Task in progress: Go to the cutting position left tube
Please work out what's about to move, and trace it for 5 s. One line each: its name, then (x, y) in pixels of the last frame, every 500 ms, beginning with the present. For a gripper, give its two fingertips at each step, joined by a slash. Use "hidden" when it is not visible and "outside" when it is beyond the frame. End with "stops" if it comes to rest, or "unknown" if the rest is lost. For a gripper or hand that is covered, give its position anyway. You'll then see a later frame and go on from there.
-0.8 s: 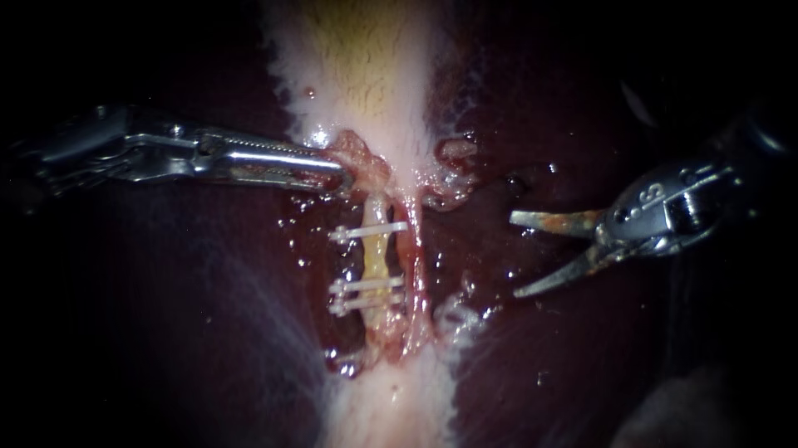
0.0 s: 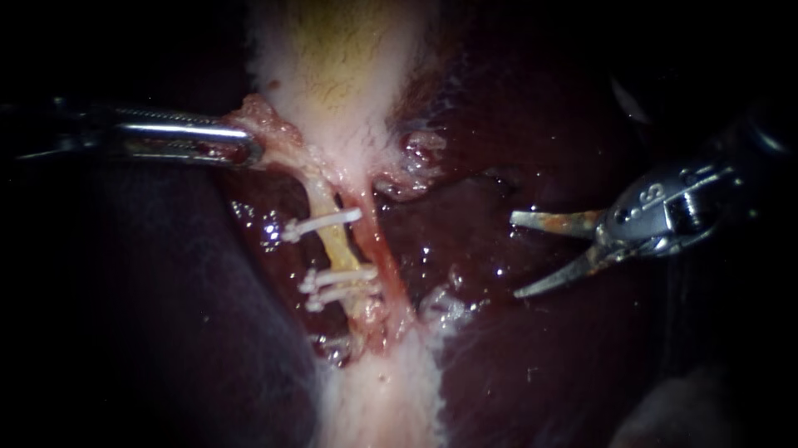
yellowish duct with white clips: (337, 248) (338, 249) (338, 249) (338, 249) (338, 249) (337, 249) (334, 251) (324, 254) (315, 256) (309, 261) (304, 266)
right gripper: (512, 218)/(515, 295) (481, 209)/(480, 287) (390, 249)/(387, 320) (355, 245)/(348, 310) (351, 240)/(328, 301) (343, 238)/(310, 293) (322, 247)/(295, 294) (293, 250)/(278, 301) (264, 254)/(261, 308) (246, 260)/(248, 317) (237, 268)/(237, 326)

